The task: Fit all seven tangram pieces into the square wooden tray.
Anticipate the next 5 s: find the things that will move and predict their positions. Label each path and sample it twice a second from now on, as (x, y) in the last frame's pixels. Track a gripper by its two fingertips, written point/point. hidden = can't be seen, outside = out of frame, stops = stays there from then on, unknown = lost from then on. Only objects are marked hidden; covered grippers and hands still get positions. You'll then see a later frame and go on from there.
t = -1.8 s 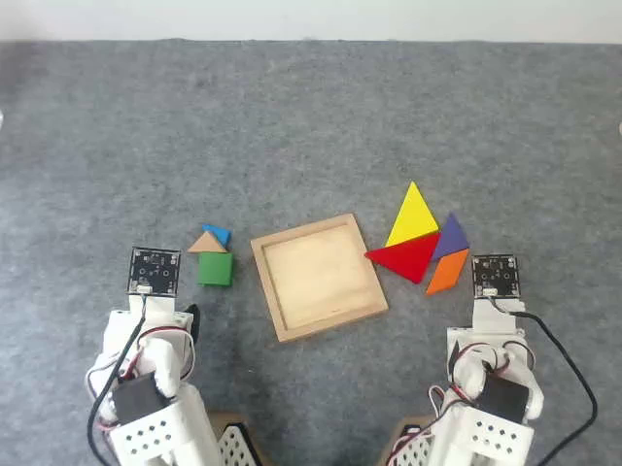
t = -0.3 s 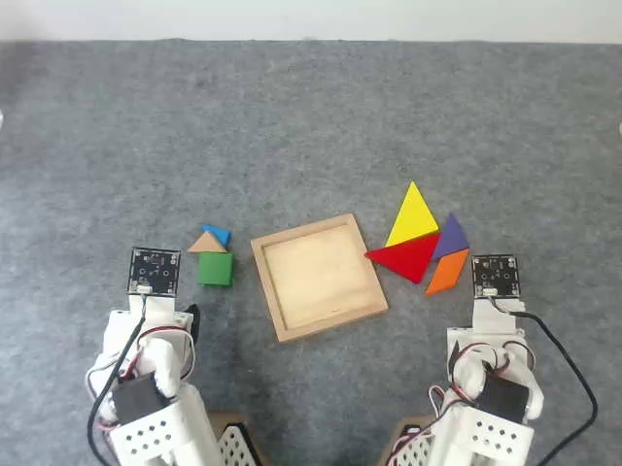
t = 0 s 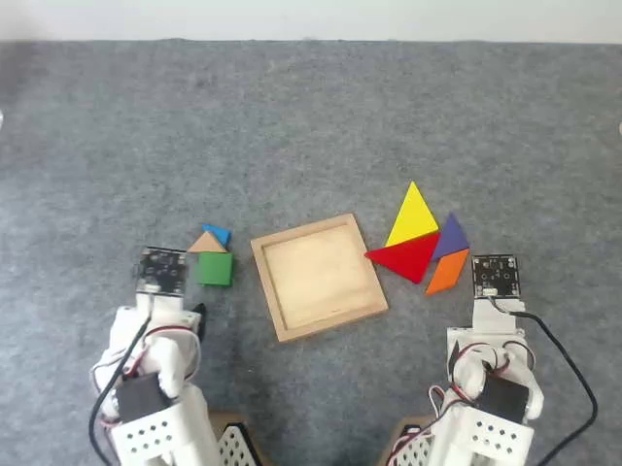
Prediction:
yellow large triangle: (413, 218) (413, 218) (413, 218) (413, 218) (413, 218) (413, 217) (412, 216) (410, 215) (409, 209) stops
red large triangle: (408, 256) (408, 256) (408, 256) hidden hidden hidden hidden (427, 252) (434, 241) (440, 231) (444, 231)
left gripper: (165, 307)/(201, 306) (199, 292)/(236, 291) (180, 269)/(228, 263) (160, 260)/(214, 253) (157, 267)/(210, 263) (151, 277)/(202, 272) stops
right gripper: (476, 318)/(490, 317) (469, 305)/(488, 303) (445, 289)/(467, 283) (414, 278)/(429, 260) (406, 274)/(413, 250) (413, 273)/(415, 249) (419, 266)/(422, 243) (425, 260)/(429, 238) (437, 250)/(441, 229) (447, 243)/(451, 221) (451, 243)/(449, 221)

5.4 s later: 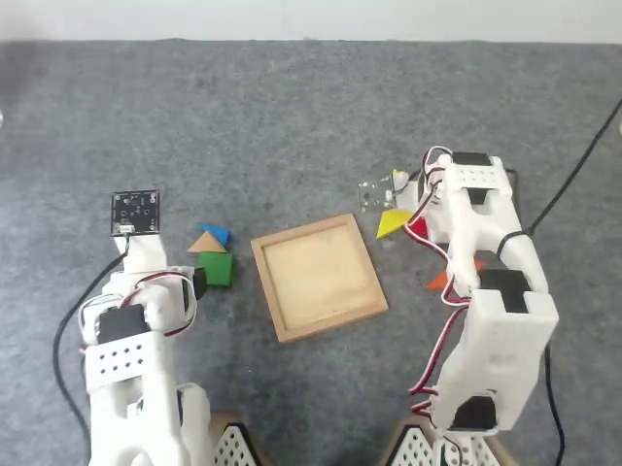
yellow large triangle: (398, 208) (398, 208) (399, 208) (402, 207) (405, 205) (408, 205) (412, 206) (416, 206) stops
red large triangle: (448, 231) (462, 241) (474, 249) stops
right gripper: (453, 243)/(450, 220) (440, 231)/(451, 215) (427, 220)/(450, 210) (412, 211)/(442, 206) (398, 202)/(433, 202) (389, 199)/(427, 202) (388, 205)/(427, 209) (387, 211)/(426, 215) (389, 215)/(426, 216) (394, 215)/(426, 208) (398, 216)/(427, 200)

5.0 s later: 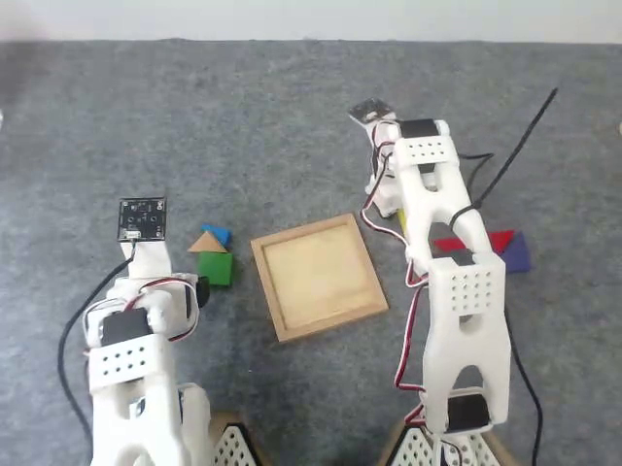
yellow large triangle: (418, 206) (416, 204) (414, 203) (406, 198) (398, 192) (392, 189) (388, 189) (384, 189) stops
right gripper: (398, 216)/(427, 200) (395, 213)/(426, 199) (391, 210)/(425, 198) (388, 209)/(418, 193) (385, 207)/(411, 188) (385, 206)/(409, 185) (389, 205)/(414, 185) (394, 204)/(419, 186) (386, 193)/(413, 178) (373, 183)/(404, 171) (383, 186)/(414, 176)

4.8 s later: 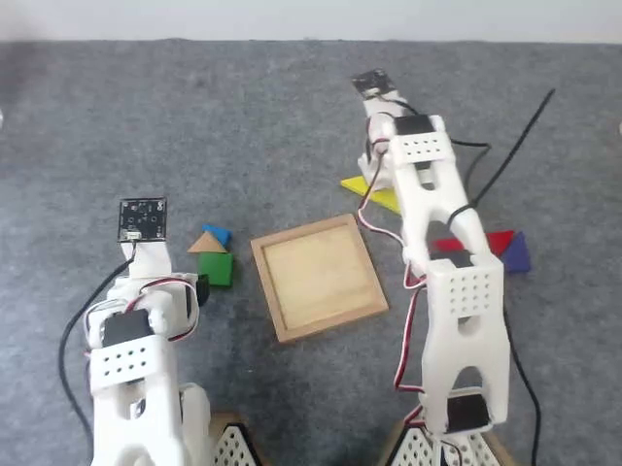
yellow large triangle: (383, 190) (383, 190) (392, 204) (399, 216) (399, 216) (399, 216) (399, 212) (400, 210) (399, 209) stops
right gripper: (379, 192)/(410, 181) (390, 177)/(421, 170) (417, 190)/(447, 187) (435, 203)/(464, 201) (416, 214)/(444, 202) (397, 225)/(424, 203) (389, 227)/(415, 201) (390, 225)/(414, 199) (390, 224)/(414, 198) (388, 222)/(411, 197) (383, 223)/(407, 197)

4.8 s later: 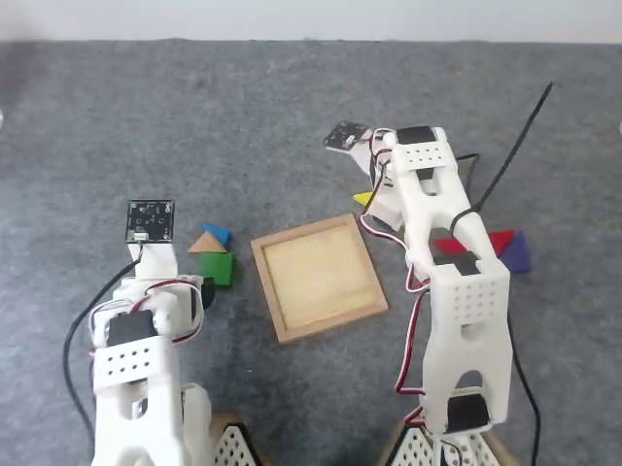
yellow large triangle: (396, 208) (396, 208) (396, 208) (392, 210) (406, 216) (429, 230) (441, 239) (449, 247) (449, 277) (450, 300) (451, 304)
red large triangle: (477, 249) (477, 249) (477, 249) (477, 249) (477, 249) (477, 249) (478, 251) (486, 257) (495, 271) (504, 283) (505, 285)
purple medium triangle: (515, 257) (515, 257) (515, 257) (515, 257) (515, 257) (515, 257) hidden hidden hidden hidden (531, 267)
orange parallelogram: hidden hidden hidden hidden (453, 283) (453, 283) (453, 283) (454, 286) (457, 308) (467, 331) (469, 336)
left gripper: (160, 283)/(211, 282) (160, 283)/(211, 282) (160, 283)/(211, 282) (160, 283)/(211, 282) (160, 283)/(211, 282) (160, 283)/(211, 282) (160, 283)/(211, 282) (160, 283)/(211, 282) (160, 283)/(211, 282) (160, 283)/(211, 282) (188, 259)/(237, 268)
right gripper: (386, 222)/(409, 197) (380, 224)/(404, 196) (380, 224)/(404, 196) (380, 223)/(402, 197) (392, 224)/(415, 202) (411, 226)/(438, 209) (420, 235)/(452, 220) (427, 243)/(461, 231) (431, 254)/(466, 243) (463, 261)/(496, 258) (531, 292)/(561, 302)

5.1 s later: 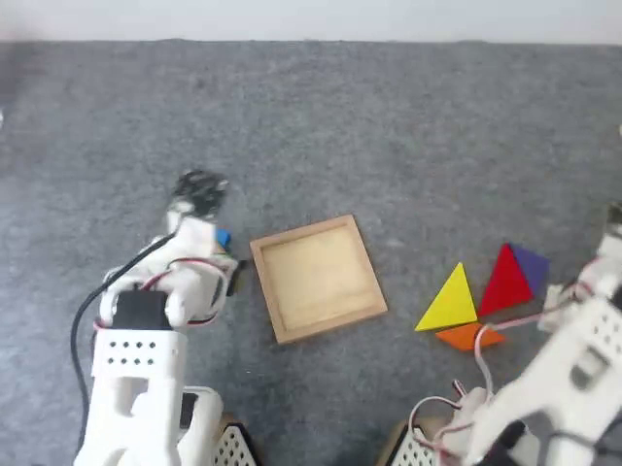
yellow large triangle: (451, 304) (451, 304) (449, 301) (440, 273) (438, 266) stops
red large triangle: (505, 285) (505, 285) hidden hidden hidden hidden hidden hidden hidden hidden (515, 244)
purple medium triangle: (531, 267) hidden hidden hidden hidden hidden hidden hidden hidden hidden (543, 276)
orange parallelogram: (469, 336) (469, 336) (469, 333) (477, 287) (475, 275) (474, 275) (474, 275) (478, 277) (494, 288) stops
left gripper: (194, 252)/(244, 264) (220, 264)/(266, 290) (197, 270)/(245, 287) (196, 278)/(245, 293) (197, 280)/(246, 294) (195, 279)/(244, 293) (186, 278)/(235, 288) stops
right gripper: (546, 299)/(575, 312) (483, 326)/(514, 330) (464, 352)/(496, 337) (475, 300)/(507, 286) (476, 275)/(508, 265) (465, 251)/(498, 249) (446, 235)/(480, 241) (461, 249)/(493, 258) (486, 252)/(516, 263) (489, 240)/(520, 249) (490, 234)/(522, 240)

